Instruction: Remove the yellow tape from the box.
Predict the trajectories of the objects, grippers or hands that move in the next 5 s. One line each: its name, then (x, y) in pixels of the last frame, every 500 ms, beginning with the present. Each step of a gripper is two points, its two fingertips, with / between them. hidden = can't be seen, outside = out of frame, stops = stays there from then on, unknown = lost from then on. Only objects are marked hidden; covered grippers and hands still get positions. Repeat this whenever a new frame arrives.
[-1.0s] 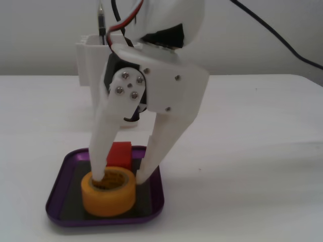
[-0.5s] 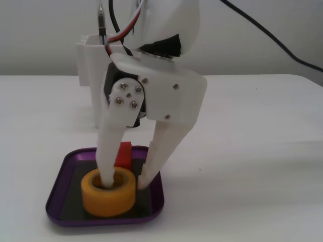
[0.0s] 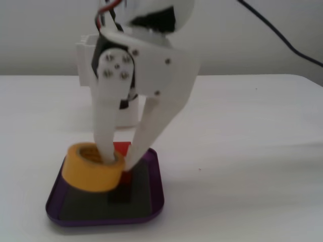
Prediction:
yellow tape roll: (94, 167) (142, 89) (202, 157) (206, 162) stops
white robot gripper: (110, 164)/(126, 170) (156, 85)/(175, 92) (214, 154)/(229, 156) (214, 161)/(235, 165) (211, 136)/(235, 151) (207, 104)/(235, 132) (208, 83)/(239, 120) (233, 111)/(243, 124) (235, 114)/(242, 124) stops

